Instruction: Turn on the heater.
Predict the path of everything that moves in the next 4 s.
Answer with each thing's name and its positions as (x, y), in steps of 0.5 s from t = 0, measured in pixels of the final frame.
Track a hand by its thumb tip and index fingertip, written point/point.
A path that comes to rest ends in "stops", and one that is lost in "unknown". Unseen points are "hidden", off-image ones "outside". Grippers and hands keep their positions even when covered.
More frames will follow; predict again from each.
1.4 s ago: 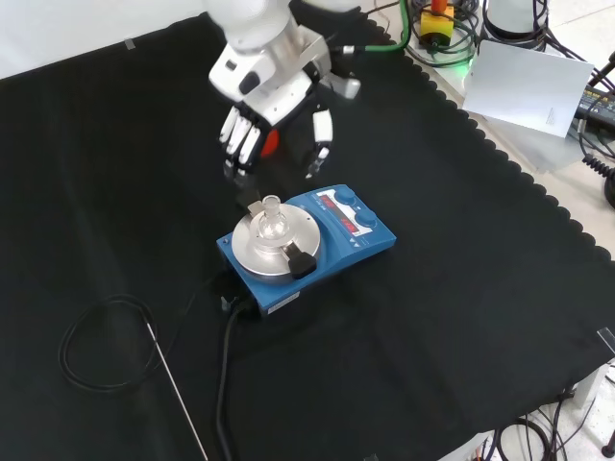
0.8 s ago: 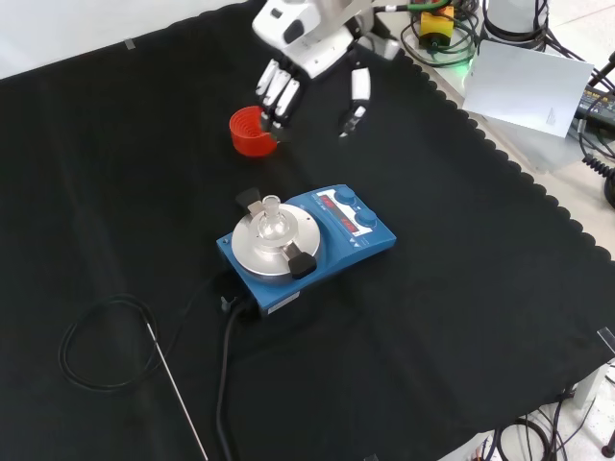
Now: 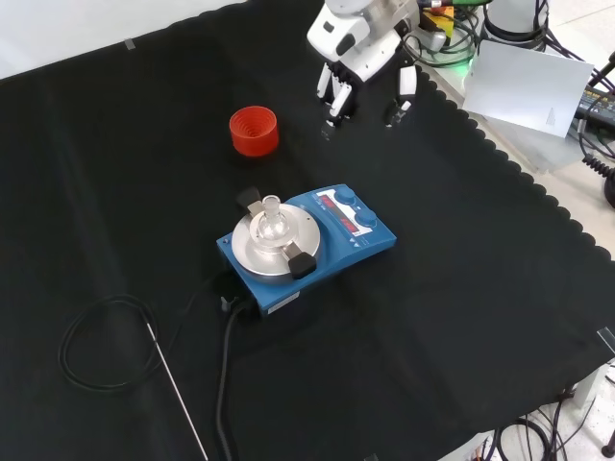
white five-fingered robot hand: (388, 126)/(326, 136) (395, 135)/(340, 155) (400, 148)/(352, 172) (406, 165)/(360, 195) (407, 168)/(361, 200) (409, 171)/(362, 205) (409, 173)/(363, 209) (407, 175)/(361, 212) (405, 177)/(360, 215)

